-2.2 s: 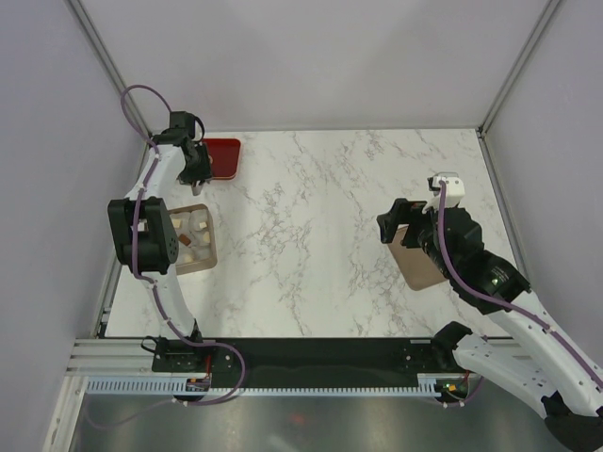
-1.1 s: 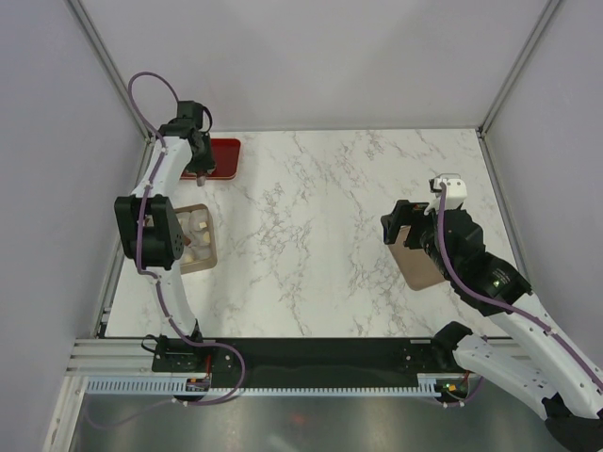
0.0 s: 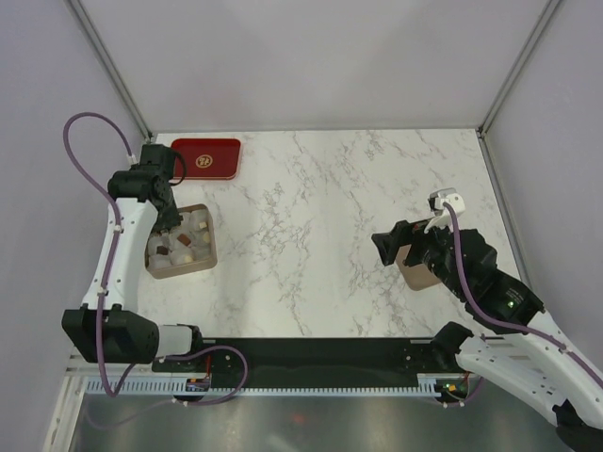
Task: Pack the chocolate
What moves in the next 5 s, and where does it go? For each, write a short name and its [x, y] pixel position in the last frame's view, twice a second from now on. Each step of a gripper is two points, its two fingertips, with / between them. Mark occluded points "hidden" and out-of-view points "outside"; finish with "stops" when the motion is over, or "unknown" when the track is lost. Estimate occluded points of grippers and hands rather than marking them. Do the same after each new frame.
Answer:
metal tongs: [165, 220] [167, 235] [170, 249] [172, 248] [172, 244] [171, 236] [207, 198] [243, 195] [285, 201] [300, 207] [308, 213]
robot's left gripper: [158, 232]/[168, 229] [158, 252]/[169, 248] [161, 259]/[171, 255] [164, 261]/[175, 257] [163, 261]/[175, 256] [155, 247]/[173, 240] [199, 206]/[214, 201] [238, 201]/[252, 199] [277, 206]/[293, 207] [291, 215]/[311, 217] [295, 219]/[319, 219]
robot's right gripper: [374, 235]/[406, 227] [376, 237]/[407, 228] [374, 238]/[405, 228] [375, 236]/[405, 225] [377, 239]/[408, 228] [373, 235]/[405, 225] [373, 220]/[409, 215] [366, 218]/[403, 218] [369, 211]/[407, 210] [373, 217]/[411, 216] [376, 222]/[413, 222]

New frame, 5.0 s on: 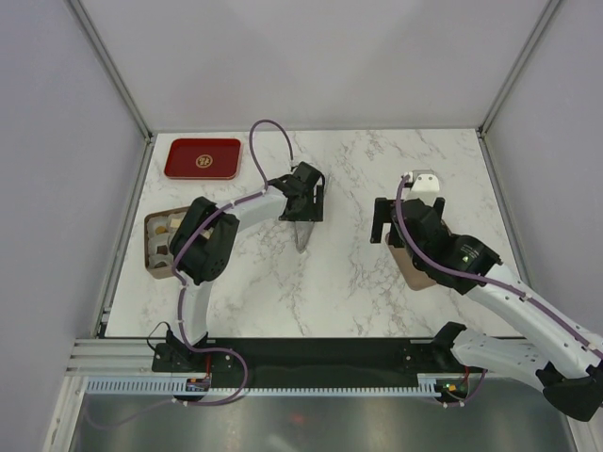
tan square lid: [427, 252] [427, 252] [427, 252] [427, 252] [427, 251] [418, 231] [388, 192] [372, 158] [372, 149] [368, 160] [368, 189]
robot's left gripper: [295, 219]/[318, 219] [294, 205]/[323, 205] [270, 222]/[299, 225] [267, 238]/[293, 246] [266, 240]/[292, 248] [260, 237]/[287, 244] [281, 232]/[304, 237] [321, 215]/[327, 205] [344, 204]/[338, 176] [356, 193]/[348, 166] [354, 188]/[346, 168]
robot's right gripper: [376, 222]/[413, 221] [373, 217]/[408, 218] [394, 207]/[421, 219] [409, 218]/[421, 228] [409, 217]/[417, 225] [403, 218]/[403, 218] [384, 180]/[384, 180] [367, 146]/[367, 146] [369, 135]/[369, 135] [356, 146]/[356, 146] [368, 177]/[368, 177]

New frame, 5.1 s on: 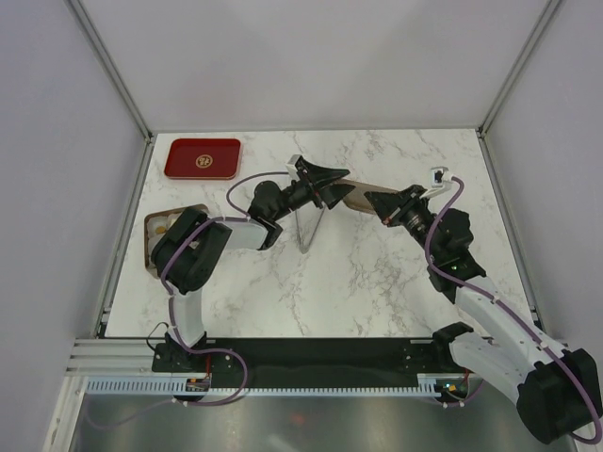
tan square lid: [368, 198] [286, 242] [256, 260] [255, 260] [255, 260] [256, 260] [260, 259] [266, 245] [273, 243] [279, 246] [273, 248]
robot's left gripper: [354, 184]/[349, 171] [348, 179]/[348, 179] [309, 169]/[312, 165] [267, 254]/[276, 253] [281, 275]/[290, 275] [285, 280]/[294, 280] [289, 282]/[289, 282] [294, 263]/[294, 263] [288, 275]/[288, 275] stops
robot's right gripper: [367, 192]/[367, 192] [372, 215]/[374, 215] [359, 219]/[373, 224] [360, 220]/[372, 224] [367, 232]/[380, 235] [369, 234]/[382, 238] [366, 234]/[382, 238] [339, 194]/[364, 194] [312, 237]/[327, 200] [302, 265]/[299, 230] [301, 249]/[300, 247]

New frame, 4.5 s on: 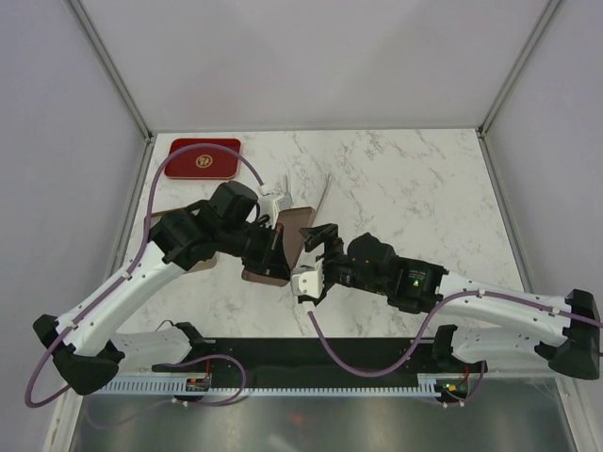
tan square lid: [279, 246] [273, 248] [253, 253] [227, 208] [193, 198] [180, 212] [179, 223] [178, 228] [178, 232] [181, 231] [184, 230]
robot's left gripper: [292, 277]/[292, 277] [291, 276]/[291, 276] [242, 154]/[263, 151] [174, 144]/[199, 132] [208, 129]/[231, 122] [224, 171]/[246, 164] [224, 178]/[245, 169] [216, 183]/[237, 171] [188, 200]/[201, 183] [173, 208]/[184, 191] [161, 213]/[174, 196]
robot's right gripper: [302, 265]/[300, 230] [301, 249]/[300, 246] [286, 262]/[286, 258] [260, 224]/[262, 221] [211, 204]/[213, 204] [196, 215]/[197, 216] [197, 224]/[198, 226] [196, 230]/[197, 231] [199, 236]/[201, 237] [204, 230]/[206, 233] [210, 228]/[214, 232]

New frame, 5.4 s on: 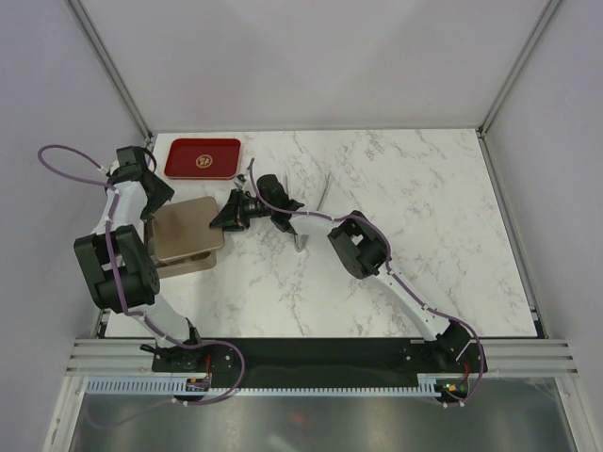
tan square lid: [187, 230] [184, 231] [182, 233] [183, 232] [183, 231] [180, 232] [176, 234] stops

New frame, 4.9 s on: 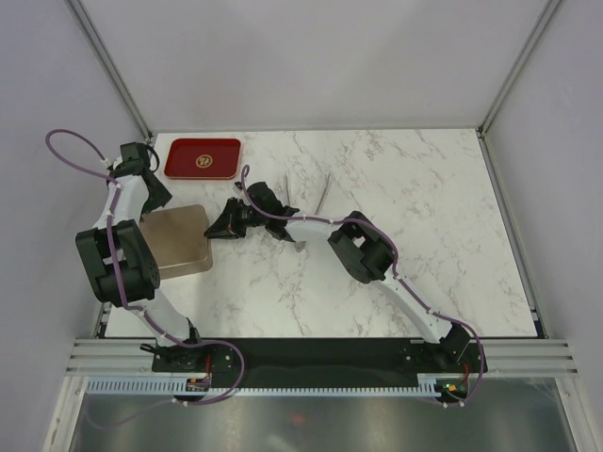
tan square lid: [174, 237] [174, 237] [174, 238] [173, 239] [173, 239] [171, 240] [164, 242] [158, 243] stops
robot's left gripper: [142, 219]/[161, 206] [142, 221]/[161, 208] [140, 222]/[159, 209] [133, 227]/[152, 213] [128, 231]/[147, 218] [128, 231]/[147, 218] [131, 231]/[150, 218] [136, 231]/[154, 220] [142, 230]/[160, 218] stops
robot's right gripper: [208, 236]/[209, 237] [208, 236]/[209, 237] [207, 236]/[209, 237] [207, 237]/[210, 238] [208, 236]/[211, 237] [207, 236]/[209, 236] [202, 237]/[203, 238] [206, 237]/[206, 237] [204, 229]/[209, 230] [190, 237]/[199, 238] [186, 240]/[196, 242]

